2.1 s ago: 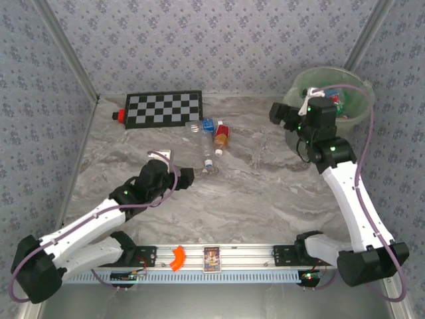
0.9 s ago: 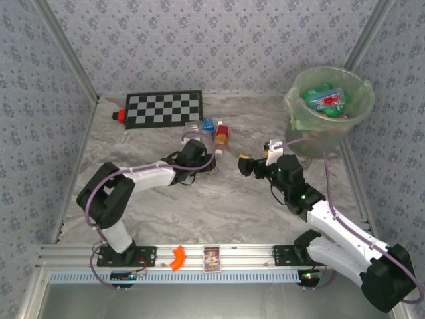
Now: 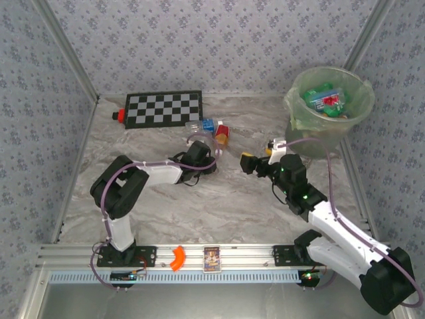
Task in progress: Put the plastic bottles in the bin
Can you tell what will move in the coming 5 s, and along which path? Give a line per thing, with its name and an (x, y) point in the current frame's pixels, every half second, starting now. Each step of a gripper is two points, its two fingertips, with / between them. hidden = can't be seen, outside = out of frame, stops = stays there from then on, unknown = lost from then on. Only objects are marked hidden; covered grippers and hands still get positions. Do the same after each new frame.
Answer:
clear unlabeled plastic bottle: (207, 148) (205, 145) (204, 146) (203, 147) (198, 149) (194, 152) (192, 153) (191, 154) (220, 135) (290, 106) hidden
bottle with red and gold label: (221, 138) (234, 139) stops
robot's left gripper: (204, 165)/(212, 163) (202, 166)/(207, 165) (201, 167)/(207, 167) (198, 168)/(204, 170) (190, 171)/(196, 174) (184, 176)/(190, 178) (181, 177)/(187, 179) (181, 177)/(187, 180) (170, 171)/(192, 180) (171, 169)/(193, 177) (178, 167)/(200, 175)
robot's right gripper: (244, 153)/(266, 150) (243, 155)/(265, 152) (241, 157)/(261, 157) (222, 145)/(239, 142) (204, 135)/(220, 132) (190, 136)/(204, 134) (189, 142)/(206, 141) (184, 144)/(197, 145) (201, 136)/(213, 137) (292, 85)/(306, 93) (360, 72)/(375, 83)

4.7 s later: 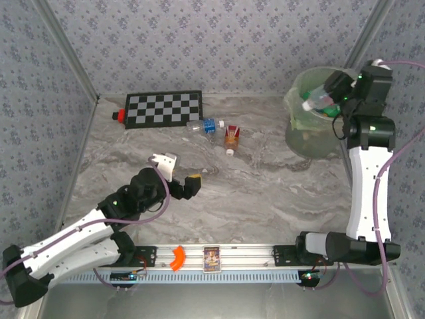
clear unlabeled plastic bottle: (323, 95) hidden hidden hidden hidden hidden (345, 95) hidden hidden hidden hidden
robot's right gripper: (336, 78)/(349, 89) (346, 63)/(365, 68) (357, 68)/(374, 69) (348, 82)/(363, 85) (345, 87)/(366, 90) (341, 80)/(370, 84) (338, 78)/(364, 89) (330, 78)/(353, 89) (330, 77)/(354, 88) (327, 79)/(350, 89) (314, 80)/(339, 90)

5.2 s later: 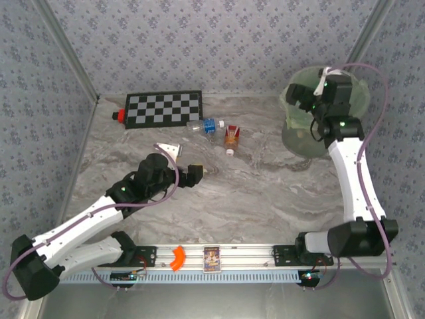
bottle with red and gold label: (232, 139) (232, 139) (232, 139) hidden (237, 139) hidden (232, 135) (243, 115) (291, 93) hidden hidden
robot's left gripper: (177, 160)/(199, 165) (177, 156)/(200, 159) (167, 149)/(191, 148) (159, 153)/(183, 152) (157, 155)/(181, 155) (154, 154)/(177, 155) (152, 155)/(175, 156) (151, 155)/(174, 156) (158, 154)/(180, 156) (174, 157)/(196, 163) (174, 157)/(195, 163)
robot's right gripper: (295, 89)/(321, 96) (243, 135)/(268, 132) (220, 154)/(243, 149) (222, 145)/(235, 146) (225, 149)/(236, 151) (229, 147)/(238, 149) (228, 148)/(234, 149) (233, 132)/(241, 135) (275, 109)/(281, 114) (313, 101)/(315, 108) (322, 96)/(322, 107)

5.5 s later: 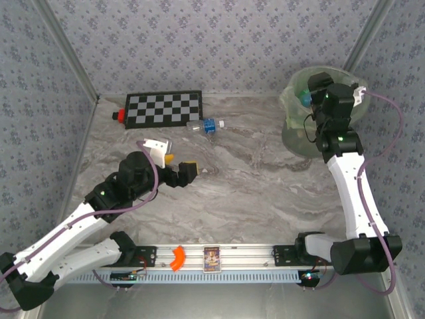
clear bottle with blue label: (205, 126) (205, 126) (205, 126) (205, 126) (205, 126) (205, 126) (205, 126) (204, 126) (204, 127) (206, 130) (210, 135)
robot's left gripper: (173, 156)/(195, 162) (177, 155)/(200, 160) (168, 149)/(192, 149) (156, 143)/(179, 139) (160, 146)/(182, 141) (156, 149)/(177, 144) (155, 151)/(176, 147) (154, 154)/(175, 149) stops
robot's right gripper: (319, 78)/(324, 97) (296, 80)/(312, 100) (242, 117)/(265, 121) (217, 142)/(240, 141) (222, 143)/(236, 149) (220, 130)/(225, 138) (220, 120)/(223, 129) (221, 116)/(223, 124) (217, 114)/(220, 124) (216, 117)/(217, 122) (222, 121)/(224, 126)

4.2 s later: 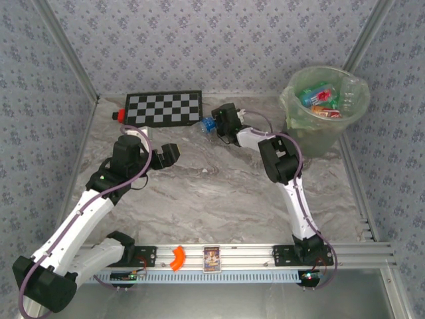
clear bottle with blue label: (204, 127) (208, 132) (222, 126) (253, 104) (319, 92) (319, 87) (311, 85) (305, 85) stops
robot's left gripper: (154, 153)/(175, 148) (153, 153)/(174, 149) (151, 152)/(172, 148) (163, 148)/(184, 148) (178, 150)/(199, 153) (186, 147)/(207, 154) (183, 146)/(205, 154) (182, 147)/(204, 155) (179, 148)/(202, 156) stops
robot's right gripper: (216, 114)/(219, 123) (218, 119)/(220, 124) (221, 111)/(224, 115) (260, 78)/(263, 84) (348, 67)/(351, 75) (349, 66)/(352, 74) (333, 58)/(342, 75) (326, 48)/(340, 69) (289, 57)/(303, 74) (291, 64)/(307, 80) (292, 78)/(308, 94)

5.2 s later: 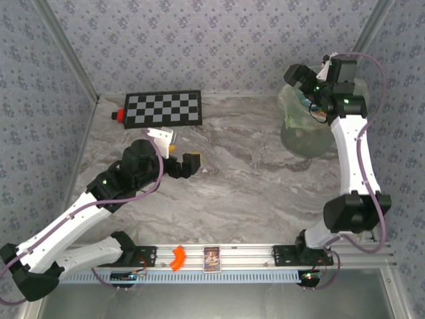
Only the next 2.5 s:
robot's left gripper: (174, 147)/(198, 154) (151, 150)/(178, 151) (120, 158)/(146, 154) (115, 161)/(138, 158) (116, 157)/(139, 154) (117, 157)/(140, 153)
robot's right gripper: (290, 74)/(309, 89) (277, 116)/(301, 121) (273, 164)/(298, 163) (286, 159)/(310, 161) (287, 154)/(310, 155) (283, 153)/(306, 154)

